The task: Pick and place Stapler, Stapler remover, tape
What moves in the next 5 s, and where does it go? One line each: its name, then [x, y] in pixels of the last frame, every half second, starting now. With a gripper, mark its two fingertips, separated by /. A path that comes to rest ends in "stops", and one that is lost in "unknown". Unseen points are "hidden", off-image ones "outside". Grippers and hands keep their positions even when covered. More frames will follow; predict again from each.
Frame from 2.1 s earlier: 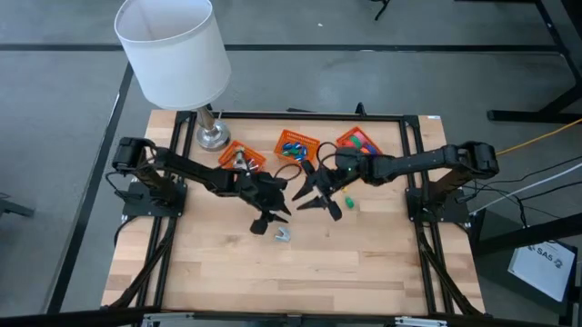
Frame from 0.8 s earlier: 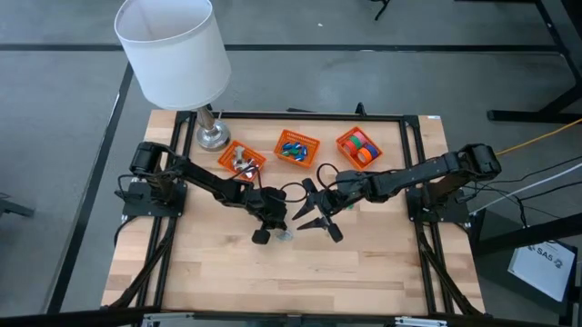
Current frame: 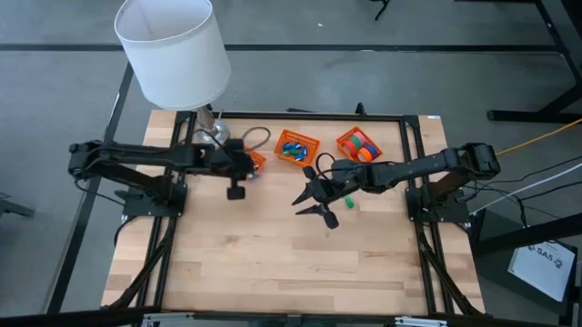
light blue staple remover: [252, 173] [244, 166] stops
robot's left gripper: [254, 172]/[254, 172] [240, 154]/[240, 155] [241, 150]/[242, 154] [244, 162]/[245, 167] [237, 167]/[238, 172] [236, 174]/[236, 179] [233, 179]/[233, 184] [234, 184]/[234, 189] stops
robot's right gripper: [296, 214]/[292, 205] [295, 194]/[293, 186] [297, 186]/[296, 178] [301, 189]/[299, 181] [300, 188]/[298, 180] [302, 190]/[301, 182] [303, 184]/[303, 177] [305, 185]/[305, 178] [323, 196]/[326, 192] [339, 187]/[344, 183] [340, 181]/[350, 176]

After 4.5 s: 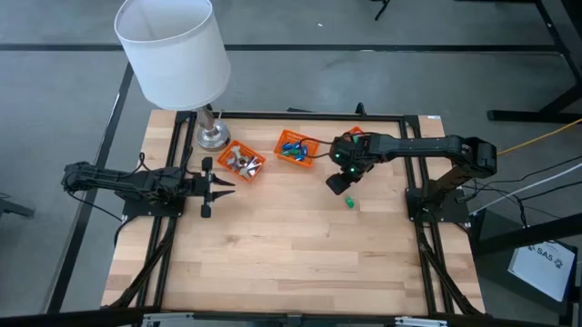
yellow mini stapler: hidden hidden [346, 186] hidden hidden hidden [304, 158] stops
robot's right gripper: [339, 188]/[344, 184] [340, 181]/[350, 176] [345, 188]/[355, 183] [345, 186]/[348, 184] [312, 164]/[315, 161] [301, 147]/[305, 143] [309, 158]/[313, 154] [319, 182]/[328, 172] [338, 201]/[347, 189] [344, 210]/[354, 201] [347, 205]/[350, 203]

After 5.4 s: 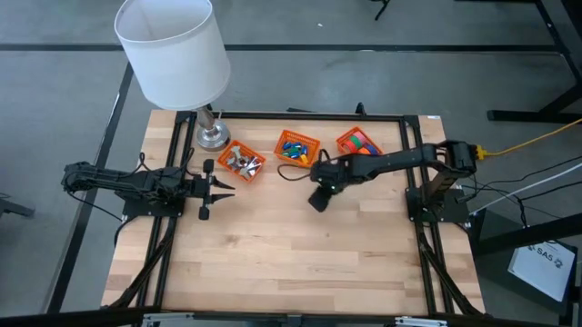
green mini stapler: hidden [291, 155] [289, 154] [290, 174] [290, 174] hidden hidden hidden hidden hidden hidden
robot's right gripper: [321, 195]/[324, 192] [289, 159]/[291, 155] [289, 149]/[293, 144] [291, 149]/[297, 140] [292, 185]/[291, 173] [287, 184]/[283, 173] [289, 176]/[287, 168] [288, 173]/[287, 172] [288, 176]/[287, 173] [284, 180]/[282, 169] [281, 179]/[279, 169]

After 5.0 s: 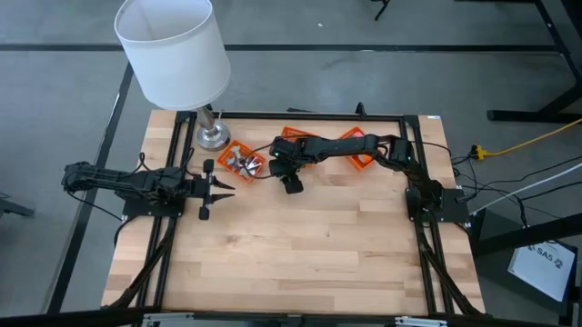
robot's right gripper: [281, 179]/[279, 169] [284, 175]/[284, 173] [284, 177]/[283, 173] [291, 148]/[292, 144] [298, 144]/[300, 135] [301, 171]/[303, 160] [314, 198]/[315, 186] [342, 199]/[342, 188] [353, 200]/[351, 187] [361, 200]/[358, 186] [363, 188]/[363, 175]

